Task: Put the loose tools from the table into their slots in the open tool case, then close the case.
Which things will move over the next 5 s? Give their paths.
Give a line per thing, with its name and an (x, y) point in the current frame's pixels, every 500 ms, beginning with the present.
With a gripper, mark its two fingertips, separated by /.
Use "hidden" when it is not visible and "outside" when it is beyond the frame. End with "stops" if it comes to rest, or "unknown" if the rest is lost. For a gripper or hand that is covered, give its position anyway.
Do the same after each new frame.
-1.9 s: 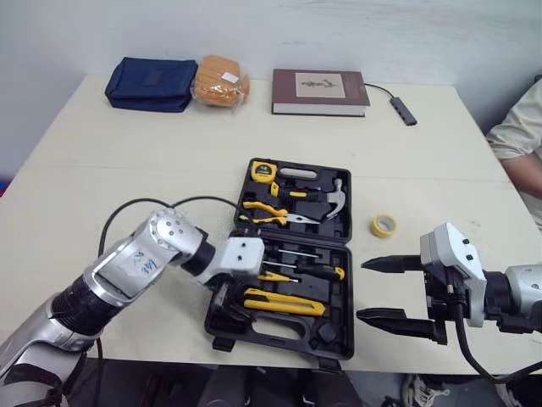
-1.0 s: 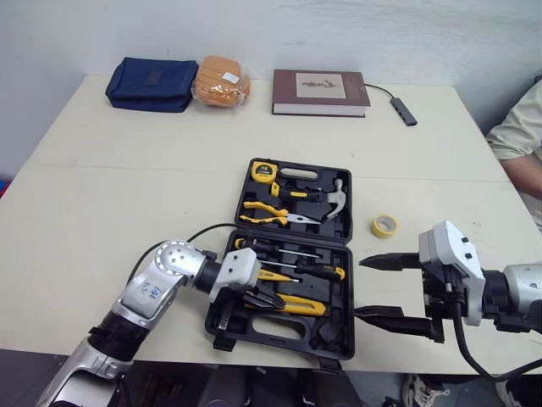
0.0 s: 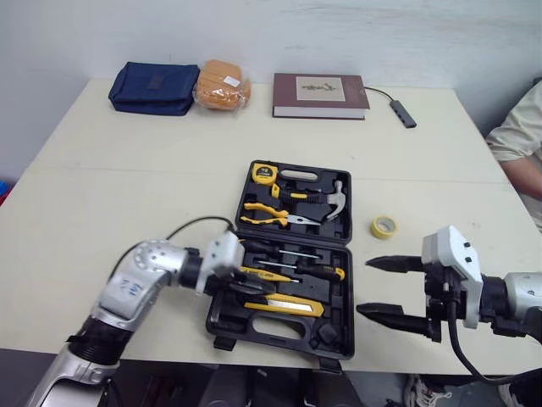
yellow tape roll: (383, 226) (383, 226) (382, 225) (381, 223) (379, 221) (368, 239) (351, 269) (335, 300) (328, 320) (328, 328) (328, 331)
left gripper: (274, 292)/(276, 287) (223, 268)/(212, 250) (190, 250)/(170, 219) (232, 254)/(219, 213) (274, 258)/(269, 207) (289, 275)/(290, 219) (286, 300)/(293, 244) (282, 326)/(295, 268) (278, 339)/(292, 281) stops
right gripper: (365, 263)/(356, 308) (448, 256)/(425, 288) (504, 247)/(473, 269) (453, 232)/(437, 254) (402, 217)/(401, 239) (371, 232)/(375, 253) (355, 267)/(356, 285) (339, 302)/(338, 317) (332, 323)/(331, 337) (326, 325)/(337, 358) (316, 328)/(324, 349)

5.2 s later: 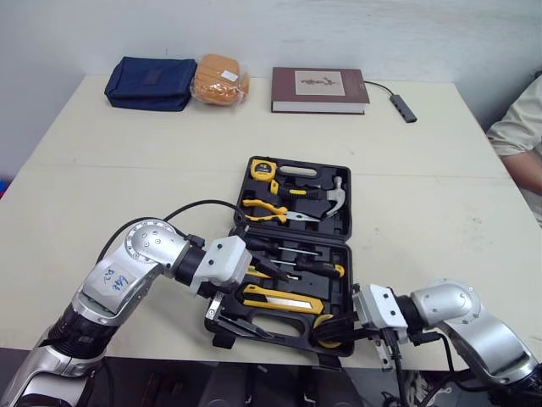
yellow utility knife: (280, 300) (280, 300) (280, 300) (280, 300) (280, 300) (282, 305) (285, 311) stops
yellow tape roll: (328, 331) (328, 331) (328, 331) (328, 331) (328, 331) (332, 334) (337, 338) (337, 338) (337, 338) (338, 338) (345, 334)
left gripper: (274, 337)/(290, 280) (271, 337)/(287, 281) (268, 330)/(285, 275) (232, 271)/(238, 247) (224, 235)/(223, 232) (231, 238)/(231, 234) (232, 241)/(227, 236) (240, 222)/(221, 211) (243, 220)/(237, 216) stops
right gripper: (313, 331)/(313, 336) (314, 331)/(315, 336) (323, 331)/(324, 336) (361, 272)/(362, 276) (358, 247)/(359, 250) (353, 243)/(354, 247) (358, 239)/(359, 242) (340, 221)/(346, 219) (337, 224)/(343, 223) (335, 225)/(342, 224) (340, 222)/(345, 221)

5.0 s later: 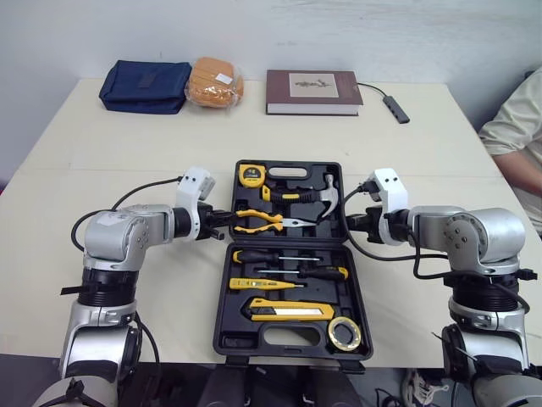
yellow utility knife: (289, 310) (289, 285) (287, 281) (274, 296) hidden hidden hidden hidden hidden hidden hidden
yellow tape roll: (345, 334) (340, 305) (336, 304) (321, 325) hidden hidden hidden hidden hidden hidden hidden
black plastic tool case: (291, 264) (291, 229) (296, 217) (279, 282) (279, 285) (280, 287) (284, 280) (289, 266) (290, 264) (286, 278) (286, 280)
left gripper: (240, 218)/(235, 215) (238, 196)/(234, 194) (237, 192)/(232, 187) (191, 248)/(166, 221) (201, 254)/(187, 237) (212, 260)/(208, 252) (226, 246)/(225, 242) (241, 217)/(240, 213) (246, 216)/(244, 213) (239, 240)/(237, 236) (261, 228)/(260, 223)
right gripper: (340, 222)/(345, 221) (340, 199)/(346, 198) (346, 202)/(353, 197) (382, 237)/(366, 291) (363, 290)/(355, 323) (345, 343)/(343, 356) (340, 349)/(342, 354) (346, 325)/(348, 329) (354, 297)/(355, 301) (365, 275)/(366, 279) (374, 283)/(375, 286)

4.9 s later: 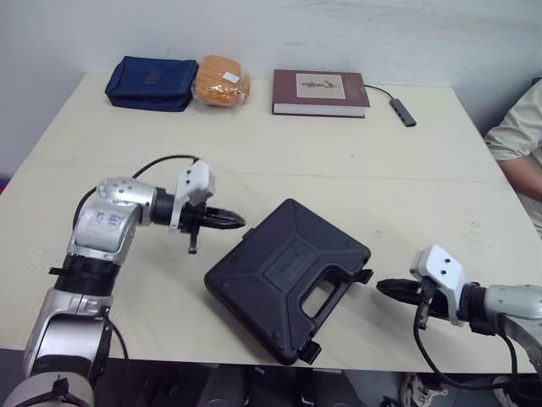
left gripper: (246, 225)/(245, 220) (323, 239)/(322, 235) (340, 246)/(339, 242) (342, 252)/(342, 247) (343, 253)/(342, 249) (314, 274)/(314, 270) (281, 317)/(284, 313) (279, 334)/(284, 330) stops
right gripper: (376, 284)/(377, 287) (367, 277)/(368, 280) (359, 274)/(360, 278) (352, 273)/(353, 276) (348, 271)/(349, 274) (343, 294)/(344, 298) (330, 344)/(331, 349) (321, 360)/(322, 365) (309, 349)/(310, 354) (304, 345)/(305, 350) (303, 345)/(303, 350)

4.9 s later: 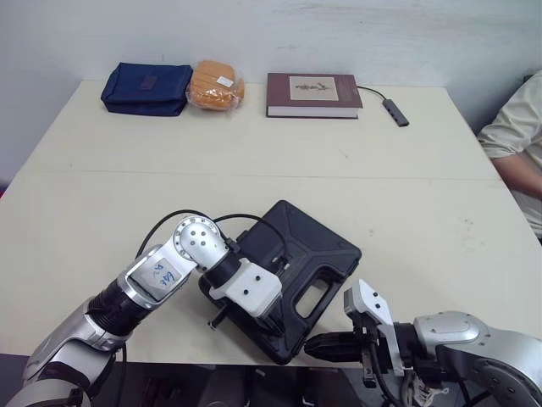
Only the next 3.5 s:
left gripper: (281, 337)/(285, 332) (280, 337)/(284, 332) (283, 338)/(287, 333) (287, 339)/(292, 334) (289, 340)/(293, 336) (281, 334)/(286, 326) (247, 306)/(253, 279) (213, 279)/(220, 233)
right gripper: (303, 345)/(304, 350) (300, 344)/(301, 350) (293, 349)/(294, 354) (288, 346)/(289, 352) (310, 363)/(311, 369) (309, 352)/(310, 362) (361, 317)/(362, 351) (414, 282)/(414, 340)

